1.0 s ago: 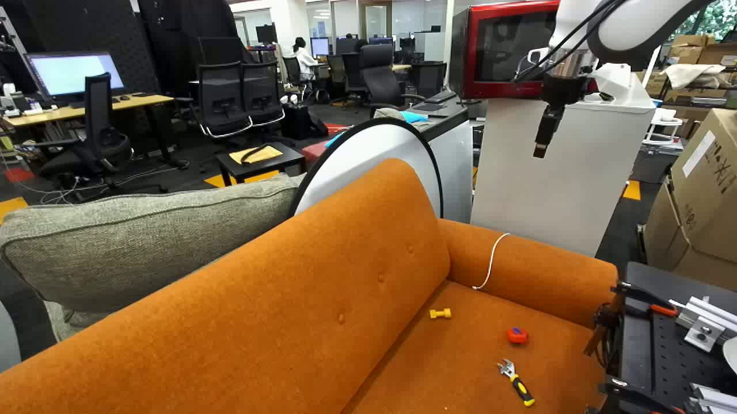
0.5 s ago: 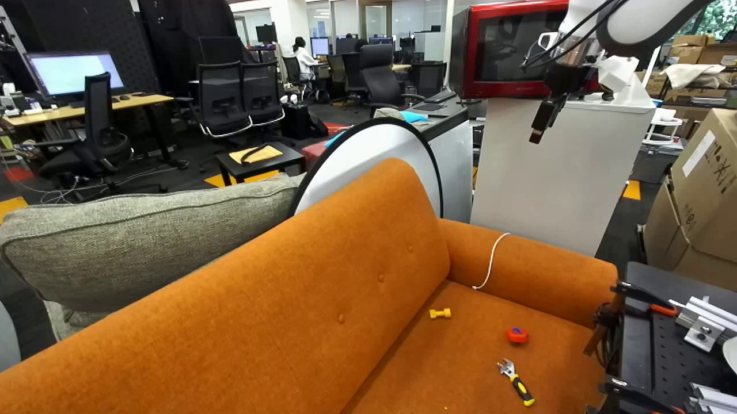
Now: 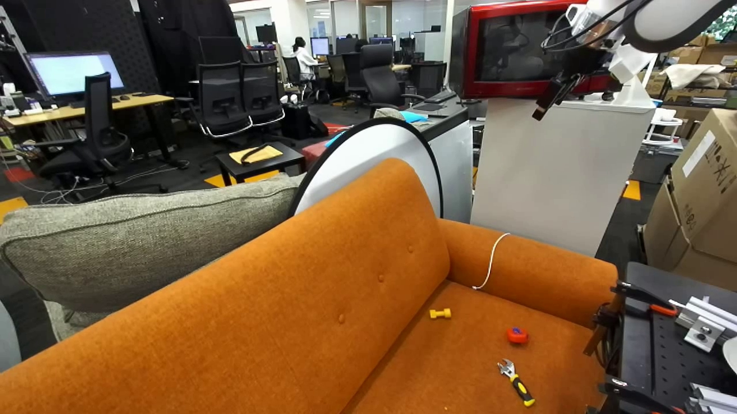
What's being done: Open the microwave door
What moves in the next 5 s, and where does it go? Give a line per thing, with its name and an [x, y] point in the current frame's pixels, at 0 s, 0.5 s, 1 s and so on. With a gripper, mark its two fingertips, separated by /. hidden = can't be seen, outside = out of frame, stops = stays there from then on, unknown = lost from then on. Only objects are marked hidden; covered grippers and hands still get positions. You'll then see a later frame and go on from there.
gripper: [554, 102]/[537, 117] [557, 99]/[538, 114] [604, 60]/[574, 78] [638, 33]/[597, 50] [639, 33]/[598, 51] [650, 45]/[608, 58] [638, 58]/[598, 65] [625, 53]/[589, 57] [616, 52]/[581, 53] [605, 48]/[580, 48] [595, 52]/[584, 52]

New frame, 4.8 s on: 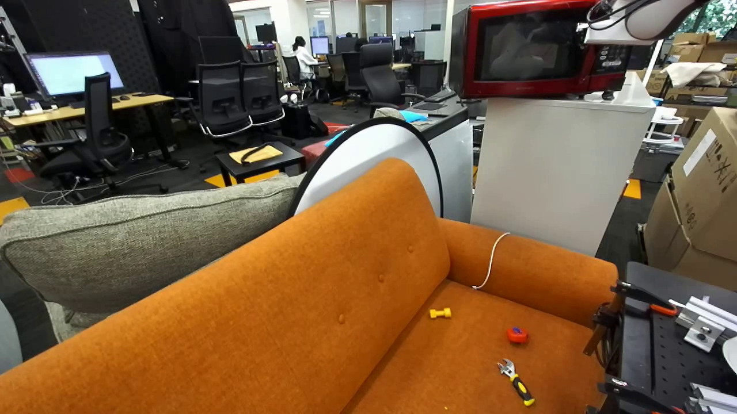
gripper: [596, 52]/[582, 52] [595, 52]/[584, 52] [590, 53]/[579, 54] [577, 55]/[566, 55] [549, 69]/[539, 69] [547, 69]/[538, 70] [550, 69]/[542, 71] [551, 69]/[542, 72] [557, 67]/[538, 74] stops

